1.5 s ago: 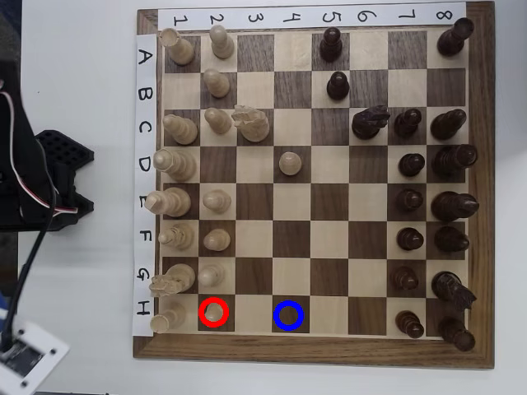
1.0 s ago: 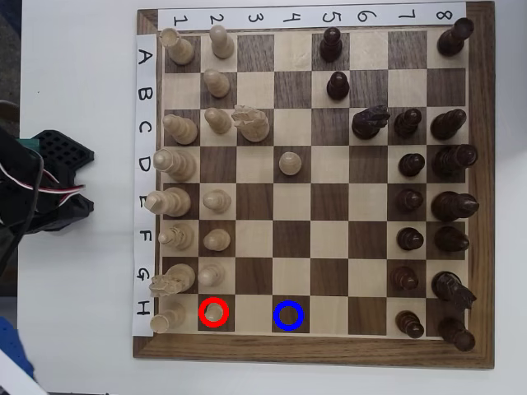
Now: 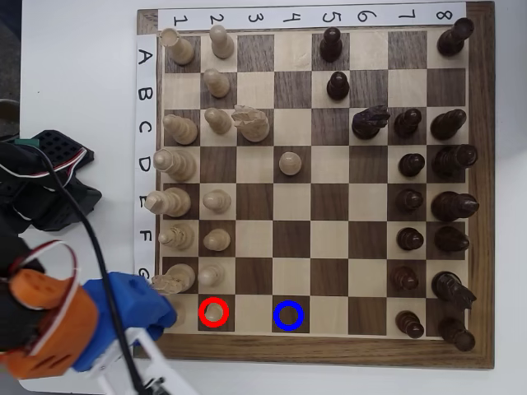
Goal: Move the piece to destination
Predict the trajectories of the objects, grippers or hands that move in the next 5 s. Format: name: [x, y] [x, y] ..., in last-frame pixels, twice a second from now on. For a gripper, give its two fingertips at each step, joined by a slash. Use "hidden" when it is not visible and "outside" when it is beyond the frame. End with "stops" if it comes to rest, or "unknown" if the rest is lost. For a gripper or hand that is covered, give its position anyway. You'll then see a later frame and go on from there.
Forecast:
gripper: [174, 319]/[172, 322] [199, 310]/[187, 321] [216, 301]/[203, 314] [221, 300]/[207, 313] [224, 310]/[204, 328] [230, 313]/[210, 332] [232, 313]/[213, 330] [236, 315]/[227, 323] [232, 320]/[227, 324] [228, 316]/[224, 320] [226, 316]/[221, 320]

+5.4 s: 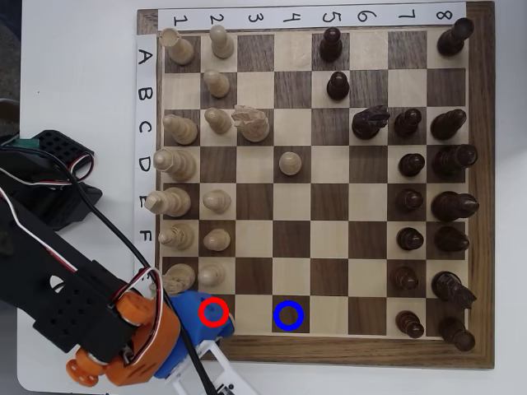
light wooden pawn: [221, 327] [229, 351] [264, 344] [289, 331] [288, 319] hidden hidden hidden hidden hidden hidden
gripper: [233, 331]/[228, 336] [240, 354]/[234, 359] [275, 345]/[270, 351] [302, 326]/[298, 331] [304, 314]/[299, 319] [300, 309]/[296, 314] [297, 313]/[293, 318] [306, 319]/[302, 324] [303, 317]/[289, 333] [314, 313]/[292, 341] [318, 295]/[296, 327]

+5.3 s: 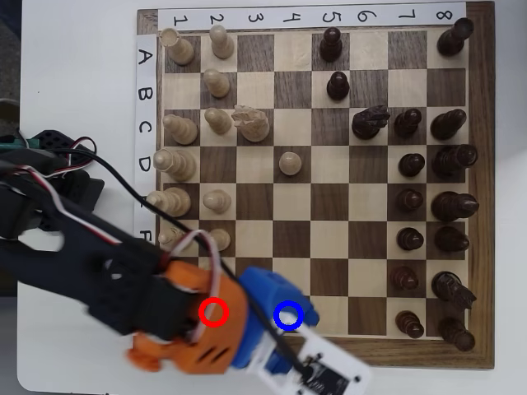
gripper: [319, 320]/[296, 356] outside outside outside [13, 369]/[13, 369] [29, 345]/[29, 345] [38, 326]/[38, 326] [39, 319]/[39, 319] stops

